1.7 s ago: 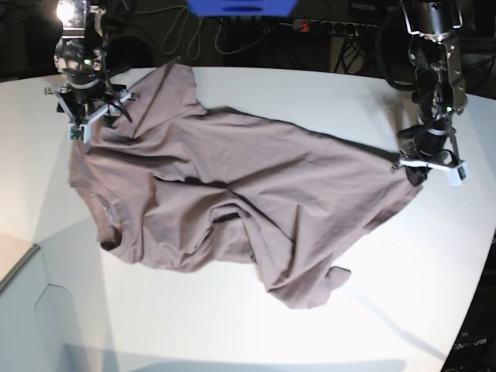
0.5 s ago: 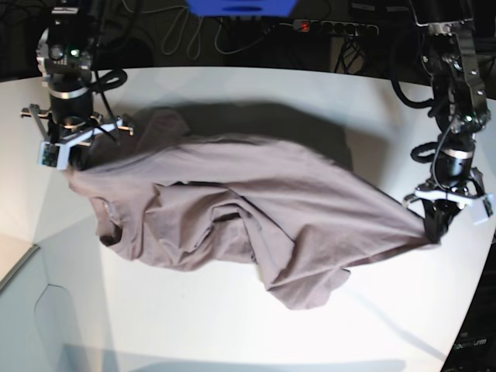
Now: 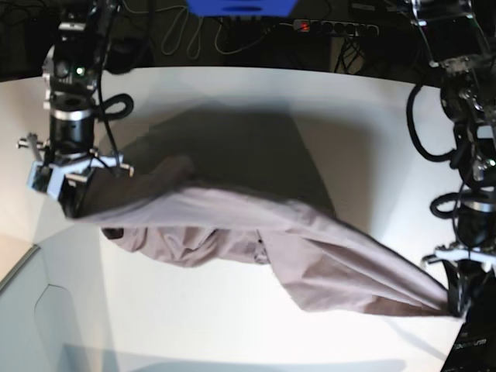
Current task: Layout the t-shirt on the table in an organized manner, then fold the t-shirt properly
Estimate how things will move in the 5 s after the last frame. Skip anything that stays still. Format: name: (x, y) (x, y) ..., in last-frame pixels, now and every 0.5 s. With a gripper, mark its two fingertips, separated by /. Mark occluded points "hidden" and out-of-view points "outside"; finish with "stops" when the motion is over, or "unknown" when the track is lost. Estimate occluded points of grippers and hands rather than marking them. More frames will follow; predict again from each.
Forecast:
mauve t-shirt: (256, 236) (271, 271) (287, 306) (273, 301) (280, 288) (282, 279) (273, 272) (270, 265) stops
robot's left gripper: (459, 308)/(458, 308) outside outside outside outside (478, 364)/(477, 364) (469, 352)/(455, 364) (458, 305)/(436, 322) (453, 200)/(435, 218) (442, 194)/(425, 212) (432, 197)/(414, 213)
robot's right gripper: (75, 213)/(73, 213) (66, 309)/(64, 308) outside outside outside outside (127, 362)/(115, 360) (123, 312)/(96, 308) (119, 237)/(93, 230) (141, 222)/(116, 215) (133, 228)/(130, 227)

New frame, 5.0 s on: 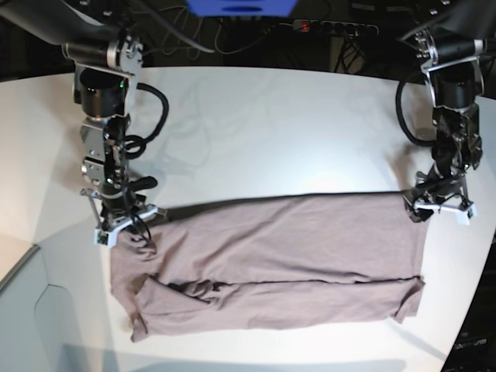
mauve t-shirt: (270, 265) (264, 262) (255, 255) (243, 246) (243, 246) (243, 246) (243, 246) (243, 243) (242, 234) stops
robot's left gripper: (432, 197)/(414, 213) (431, 199)/(413, 216) (430, 201)/(409, 215) (420, 197)/(400, 212) (423, 190)/(404, 205) (399, 201)/(397, 204) (397, 207)/(396, 207) (397, 208)/(396, 209) (403, 204)/(402, 204) (429, 205)/(428, 206) (411, 241)/(411, 242)
robot's right gripper: (133, 228)/(130, 227) (112, 229)/(111, 229) (77, 219)/(76, 219) (91, 206)/(71, 199) (96, 186)/(72, 178) (120, 175)/(97, 167) (137, 193)/(114, 187) (126, 173)/(125, 172) (98, 172)/(97, 172) (87, 178)/(86, 178) (98, 213)/(97, 213)

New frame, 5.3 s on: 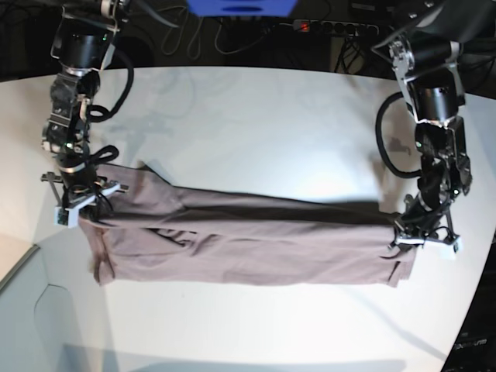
mauve t-shirt: (239, 236) (238, 235) (237, 235) (237, 235) (238, 230) (238, 225) (240, 213) (242, 202) stops
robot's left gripper: (404, 245)/(403, 246) (419, 240)/(399, 257) (422, 214)/(403, 231) (405, 227)/(385, 243) (394, 237)/(393, 237) (406, 247)/(405, 248) (407, 193)/(406, 193) (416, 155)/(395, 164) (464, 142)/(440, 161) (441, 122)/(422, 133) (421, 151)/(400, 163)
robot's right gripper: (95, 218)/(94, 218) (101, 210)/(81, 206) (106, 191)/(84, 187) (108, 179)/(88, 174) (95, 172)/(93, 172) (77, 182)/(76, 182) (66, 152)/(65, 152) (66, 136)/(65, 135) (65, 143)/(64, 143) stops

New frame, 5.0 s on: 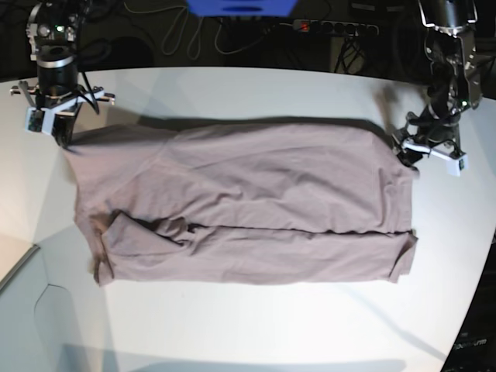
mauve t-shirt: (242, 202) (240, 203) (239, 204) (245, 188) (245, 186) (245, 186) (245, 186) (245, 187) (245, 190) (246, 190) (242, 241)
robot's left gripper: (421, 151)/(400, 163) (407, 170)/(386, 181) (389, 171)/(388, 172) (402, 142)/(398, 144) (401, 132)/(394, 136) (405, 121)/(390, 129) (397, 119)/(396, 120) (400, 131)/(399, 132) (432, 132)/(431, 132) (427, 118)/(427, 118) (417, 274)/(417, 275)
robot's right gripper: (65, 143)/(64, 143) (59, 142)/(58, 142) (59, 145)/(58, 145) (60, 146)/(58, 145) (60, 146)/(58, 145) (60, 146)/(59, 145) (60, 145)/(59, 144) (60, 145)/(59, 144) (60, 143)/(58, 143) (84, 137)/(82, 137) (72, 274)/(71, 274)

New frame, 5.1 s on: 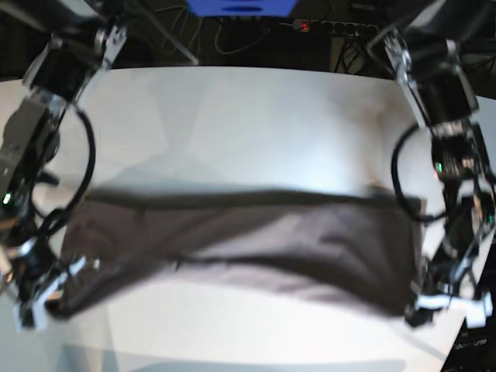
mauve t-shirt: (240, 254) (201, 341) (221, 310) (249, 245) (249, 211) (246, 199) (244, 192) (243, 190) (243, 192) stops
robot's left gripper: (414, 318)/(413, 318) outside (406, 340)/(405, 340) (440, 198)/(440, 198) (424, 130)/(424, 131) (426, 126)/(425, 127) (425, 124)/(425, 124) (424, 118)/(424, 119) (429, 129)/(429, 130) stops
robot's right gripper: (66, 311)/(64, 311) outside (36, 318)/(35, 318) (76, 167)/(74, 167) (61, 122)/(60, 122) (72, 95)/(71, 95) (74, 79)/(72, 78) (68, 78)/(67, 77) (70, 107)/(69, 107) (70, 113)/(68, 113) (70, 112)/(69, 112)

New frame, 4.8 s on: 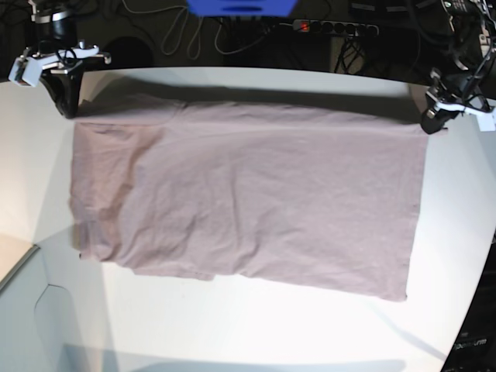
mauve t-shirt: (243, 194) (243, 194) (243, 194) (243, 198) (244, 207) (244, 203) (244, 191) (245, 185) stops
robot's left gripper: (430, 129)/(429, 130) (429, 128)/(428, 129) (429, 128)/(428, 129) (431, 146)/(431, 146) (434, 162)/(433, 162) (434, 155)/(433, 156) (431, 128)/(431, 128) (446, 126)/(432, 136) (452, 217)/(436, 231) (424, 218)/(407, 230) (415, 190)/(398, 202)
robot's right gripper: (70, 113)/(69, 112) (70, 110)/(69, 110) (70, 110)/(69, 110) (69, 126)/(68, 126) (73, 166)/(71, 166) (74, 167)/(72, 167) (80, 118)/(79, 118) (74, 102)/(51, 101) (76, 205)/(54, 204) (88, 254)/(70, 250) (92, 246)/(74, 240)

